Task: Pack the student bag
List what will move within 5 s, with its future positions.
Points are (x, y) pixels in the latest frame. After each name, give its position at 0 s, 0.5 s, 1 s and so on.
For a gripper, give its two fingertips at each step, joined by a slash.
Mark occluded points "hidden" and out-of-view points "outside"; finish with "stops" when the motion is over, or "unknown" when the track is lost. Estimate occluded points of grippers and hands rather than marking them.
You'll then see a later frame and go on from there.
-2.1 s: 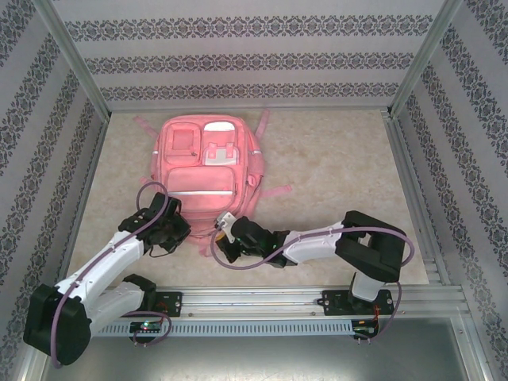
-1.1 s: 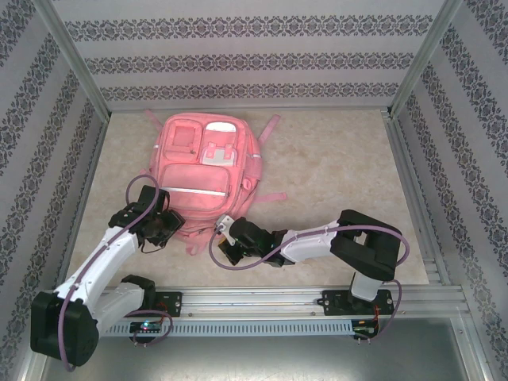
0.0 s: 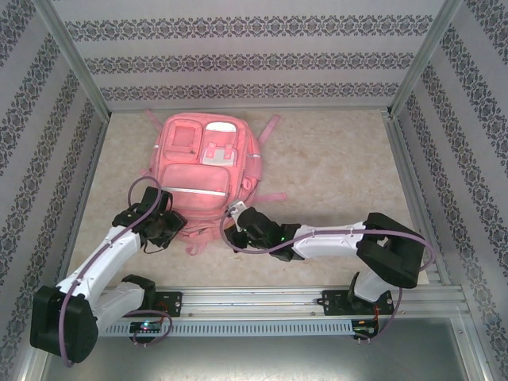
robot's left gripper: (172, 236)/(182, 225) (178, 225)/(179, 223) (191, 224)/(191, 224) (203, 224)/(203, 224) stops
robot's right gripper: (226, 230)/(227, 229) (230, 231)/(231, 230) (227, 228)/(230, 226) (220, 226)/(230, 223) (216, 228)/(232, 226) (218, 230)/(231, 228) (223, 228)/(232, 227) (230, 227)/(236, 226) (229, 228)/(237, 226) (229, 232)/(236, 229) (233, 229)/(233, 229)

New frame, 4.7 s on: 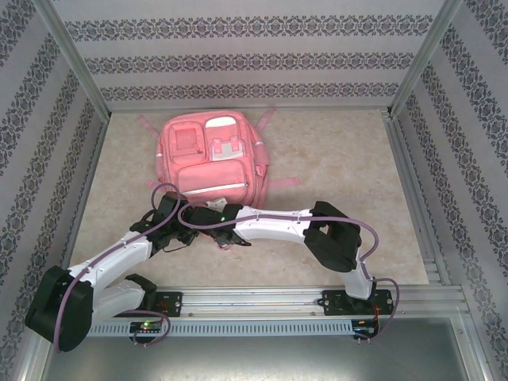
robot's left gripper: (206, 223)/(206, 222) (206, 222)/(206, 222) (204, 222)/(204, 221) (203, 219)/(203, 219) (203, 220)/(203, 220) (203, 221)/(203, 220) (203, 221)/(203, 221) (202, 221)/(202, 221) (202, 219)/(202, 218) (186, 216)/(189, 213) (175, 217)/(183, 208)
robot's right gripper: (231, 230)/(234, 229) (233, 228)/(234, 228) (234, 226)/(234, 226) (233, 225)/(234, 224) (231, 228)/(234, 226) (232, 229)/(236, 226) (233, 230)/(236, 229) (237, 230)/(237, 230) (246, 224)/(246, 223) (243, 224)/(244, 223) (225, 228)/(226, 228)

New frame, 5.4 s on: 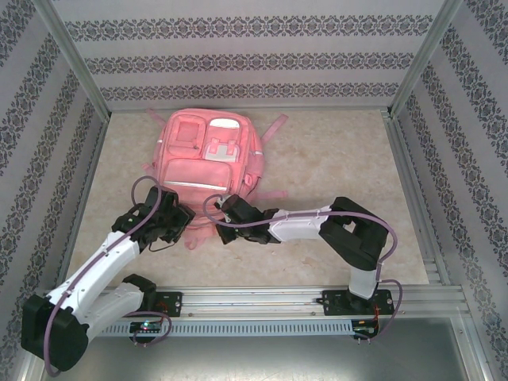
pink backpack: (205, 169) (203, 169) (201, 168) (199, 167) (199, 167) (198, 167) (198, 167) (199, 167) (210, 168) (227, 170) (239, 176)
robot's left gripper: (184, 228)/(192, 217) (187, 221)/(189, 219) (178, 216)/(178, 216) (165, 216)/(170, 207) (188, 229)/(195, 219) (191, 223)/(196, 214) (193, 216)/(193, 216) (192, 214)/(192, 214) (214, 213)/(214, 213) (242, 214)/(242, 214) (262, 222)/(262, 221)
robot's right gripper: (220, 228)/(220, 227) (218, 228)/(219, 228) (222, 223)/(222, 223) (215, 219)/(215, 219) (212, 220)/(213, 220) (211, 220)/(212, 219) (217, 222)/(217, 221) (235, 212)/(235, 212) (256, 200)/(256, 200) (279, 195)/(280, 196) (295, 193)/(316, 197)

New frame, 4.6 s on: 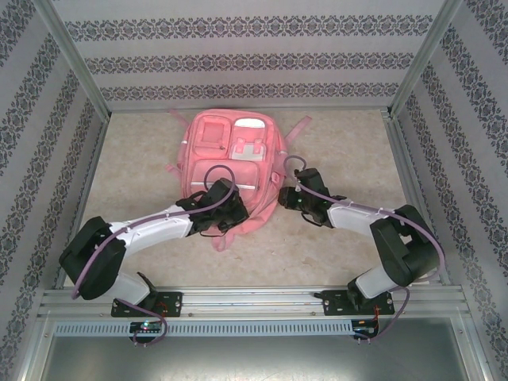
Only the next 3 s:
pink backpack: (231, 170) (240, 177) (242, 179) stops
robot's left gripper: (246, 216)/(246, 216) (265, 222)/(266, 222) (261, 229)/(280, 216) (235, 190)/(263, 199) (161, 176)/(192, 180) (140, 195)/(168, 192) (146, 178)/(174, 176)
robot's right gripper: (281, 195)/(287, 196) (302, 190)/(324, 195) (302, 189)/(330, 193) (298, 188)/(326, 185) (309, 187)/(338, 181) (343, 182)/(373, 187) (337, 183)/(363, 187)

